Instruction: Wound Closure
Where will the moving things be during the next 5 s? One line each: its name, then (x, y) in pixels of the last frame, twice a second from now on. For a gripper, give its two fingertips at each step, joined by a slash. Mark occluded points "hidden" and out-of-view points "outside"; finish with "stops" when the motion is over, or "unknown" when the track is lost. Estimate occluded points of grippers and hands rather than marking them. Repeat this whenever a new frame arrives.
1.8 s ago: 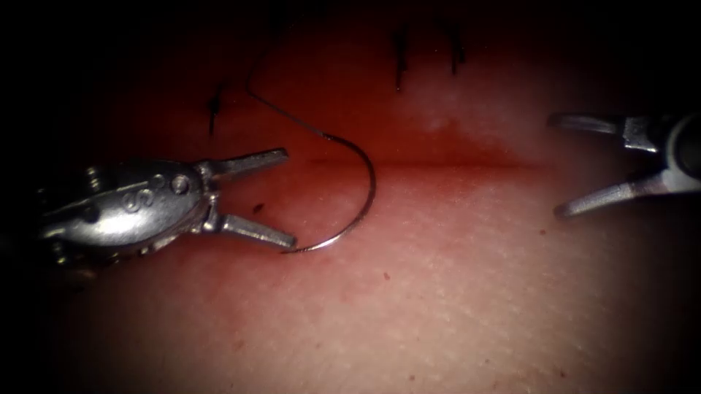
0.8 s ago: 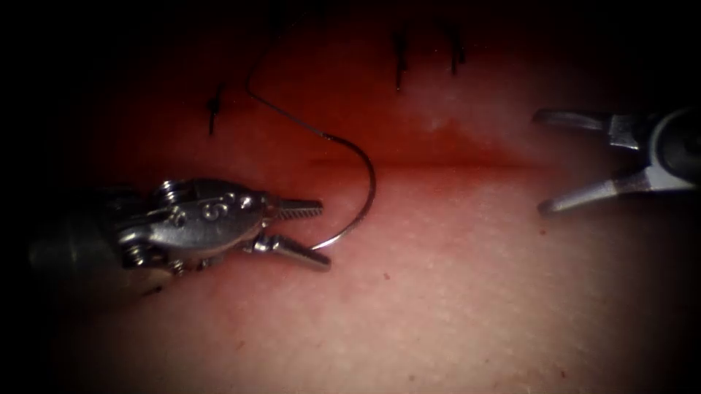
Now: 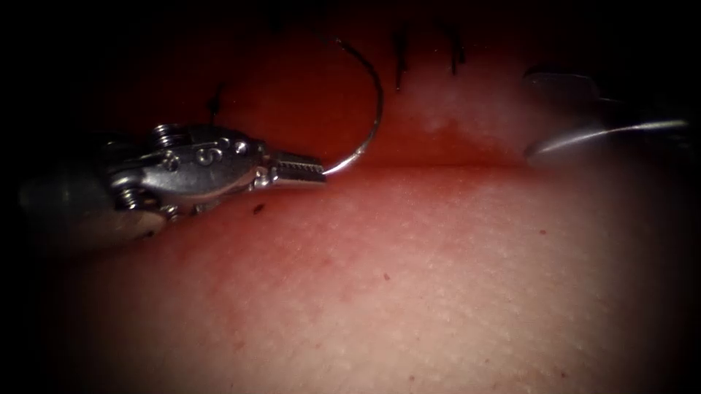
curved suture needle: (354, 118) (367, 80) (387, 80) (397, 83) (397, 86) (388, 89) (379, 91) (373, 99) (372, 114) (372, 112) (374, 108)
blue suture thread: (302, 27) hidden hidden hidden hidden hidden hidden (346, 18) (333, 39) (301, 43) (277, 42)
left gripper: (322, 165)/(325, 177) (336, 135)/(340, 150) (349, 138)/(354, 154) (359, 144)/(364, 162) (363, 145)/(368, 168) (365, 131)/(372, 175) (368, 118)/(376, 182) (374, 112)/(380, 184) (385, 118)/(384, 180) (394, 121)/(392, 158) (401, 124)/(401, 137)
right gripper: (524, 79)/(526, 155) (483, 22)/(481, 68) (451, 4)/(444, 37) (426, 19)/(417, 43) (406, 44)/(399, 60) (398, 44)/(397, 62) (390, 44)/(395, 64) (388, 47)/(395, 70) (393, 56)/(401, 82) (386, 61)/(411, 116) (382, 52)/(413, 139)

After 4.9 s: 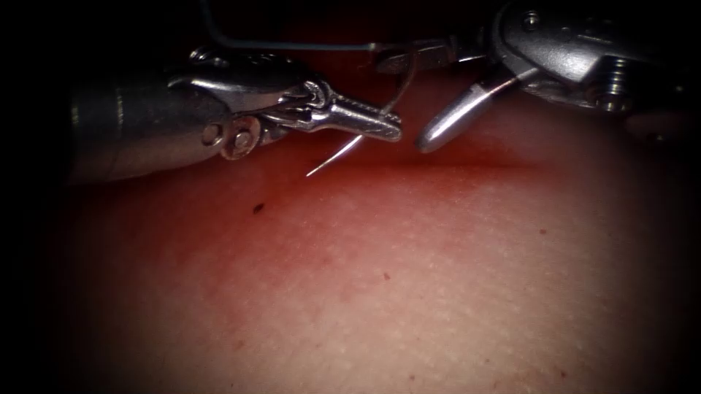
curved suture needle: (372, 106) (378, 109) (383, 110) (388, 115) (393, 113) (406, 106) (394, 96) (377, 97) (361, 98) (350, 103) (348, 110)
blue suture thread: (272, 42) (281, 42) (285, 49) (289, 63) (310, 77) (376, 94) (336, 148) (321, 161) (305, 174) (297, 184) (294, 188)
left gripper: (400, 123)/(400, 136) (406, 120)/(407, 132) (414, 115)/(415, 127) (418, 116)/(421, 128) (387, 114)/(404, 137) (308, 114)/(361, 165) (325, 152)/(329, 162) (338, 183)/(340, 193) (351, 213)/(352, 223) (357, 228)/(357, 238) (356, 229)/(356, 239)
right gripper: (378, 65)/(421, 148) (393, 26)/(392, 108) (394, 14)/(371, 83) (384, 24)/(366, 69) (385, 34)/(378, 54) (393, 28)/(384, 48) (364, 31)/(359, 50) (347, 36)/(342, 57) (331, 41)/(325, 64) (319, 50)/(315, 73) (315, 57)/(311, 80)

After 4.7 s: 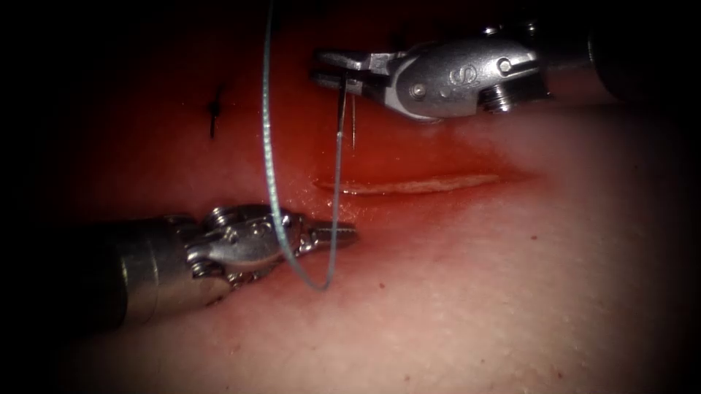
curved suture needle: (348, 107) (347, 112) (343, 135) (343, 149) (344, 164) (344, 147) (341, 130) (339, 129) (338, 134) (334, 153) (329, 171)
blue suture thread: (297, 186) (292, 189) (295, 206) (300, 215) (305, 224) (294, 183) (288, 132) (274, 78) (277, 46) (282, 42) (280, 48)
left gripper: (357, 229)/(357, 239) (355, 230)/(355, 240) (350, 231)/(350, 241) (347, 231)/(347, 241) (344, 231)/(344, 241) (346, 230)/(346, 240) (347, 229)/(347, 239) (342, 228)/(341, 238) (337, 229)/(336, 238) (332, 230)/(331, 239) (322, 228)/(321, 238)
right gripper: (317, 55)/(313, 78) (313, 59)/(310, 81) (309, 80)/(307, 102) (310, 97)/(308, 119) (311, 115)/(309, 136) (314, 100)/(310, 119) (314, 78)/(310, 96) (313, 72)/(308, 90) (312, 79)/(307, 95) (312, 101)/(307, 115) (307, 129)/(301, 144)

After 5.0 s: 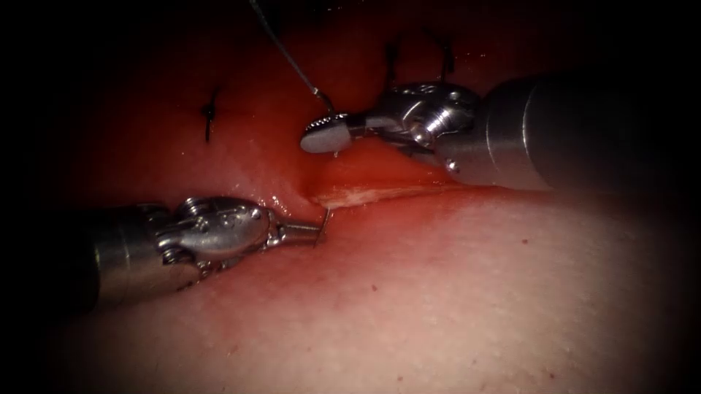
curved suture needle: (329, 171) (334, 167) (332, 153) (330, 153) (322, 181) (325, 190) (327, 188) (329, 181) (331, 178) (314, 189) (292, 174)
blue suture thread: (280, 48) (219, 85) (268, 53) (283, 42) (294, 49) (306, 52) (312, 52) (325, 52) (360, 67) (355, 93) (342, 94)
left gripper: (322, 228)/(321, 238) (322, 225)/(322, 235) (323, 226)/(322, 236) (322, 228)/(321, 237) (319, 229)/(317, 238) (297, 218)/(296, 230) (301, 194)/(302, 253) (322, 183)/(324, 243) (331, 189)/(330, 206) (319, 206)/(317, 223) (290, 192)/(287, 210)
right gripper: (307, 129)/(301, 144) (311, 101)/(305, 143) (307, 82)/(301, 103) (306, 82)/(300, 97) (309, 116)/(304, 130) (357, 78)/(354, 106) (369, 71)/(367, 103) (370, 74)/(367, 105) (372, 74)/(369, 103) (373, 77)/(371, 98) (381, 77)/(379, 103)

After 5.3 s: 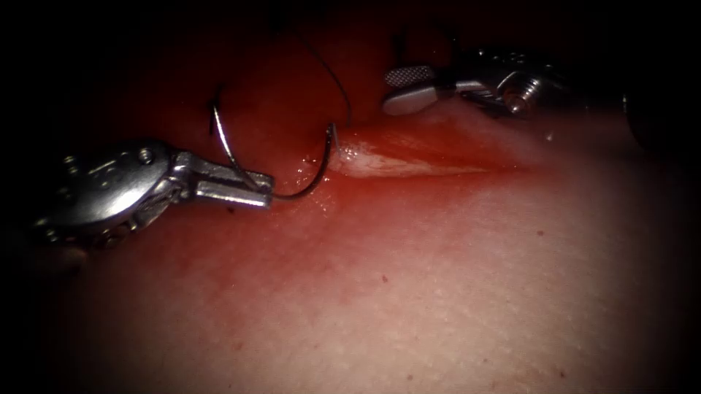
curved suture needle: (278, 165) (265, 54) (314, 95) (336, 115) (348, 121) (359, 127) (368, 130) (384, 137) (383, 112) (378, 103) (372, 113)
left gripper: (273, 183)/(268, 202) (273, 76)/(277, 97) (325, 121)/(330, 142) (347, 144)/(353, 164) (358, 151)/(365, 170) (370, 158)/(377, 176) (364, 146)/(377, 184) (345, 125)/(374, 197) (329, 155)/(339, 186) (333, 172)/(333, 183) (340, 177)/(339, 185)
right gripper: (386, 78)/(383, 106) (390, 77)/(388, 97) (391, 61)/(387, 90) (382, 69)/(378, 94) (371, 84)/(367, 101) (360, 98)/(356, 107) (360, 104)/(355, 113) (368, 107)/(364, 115) (365, 79)/(360, 87) (358, 62)/(353, 72) (350, 61)/(346, 76)

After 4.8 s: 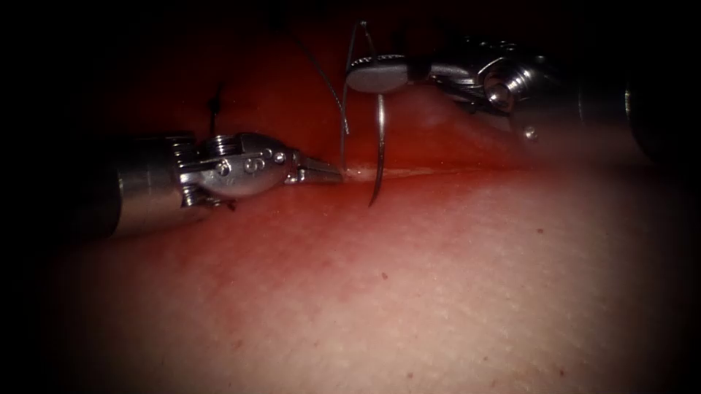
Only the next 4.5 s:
curved suture needle: (375, 113) (369, 113) (364, 114) (359, 120) (354, 133) (342, 150) (340, 160) stops
blue suture thread: (338, 92) (332, 100) (328, 109) (328, 114) (327, 119) (324, 126) stops
left gripper: (341, 171)/(341, 180) (339, 185)/(336, 192) (337, 197)/(331, 203) (336, 195)/(330, 206) (333, 192)/(330, 209) (330, 192)/(326, 212) (325, 194)/(321, 218) (316, 209)/(313, 237) (314, 235)/(313, 261) (321, 255)/(321, 277)
right gripper: (352, 66)/(347, 80) (347, 54)/(343, 71) (343, 46)/(339, 65) (340, 49)/(335, 67) (335, 59)/(330, 77) (321, 82)/(315, 101) (315, 94)/(309, 113) (316, 102)/(310, 122) (321, 99)/(314, 117) (326, 91)/(320, 110)

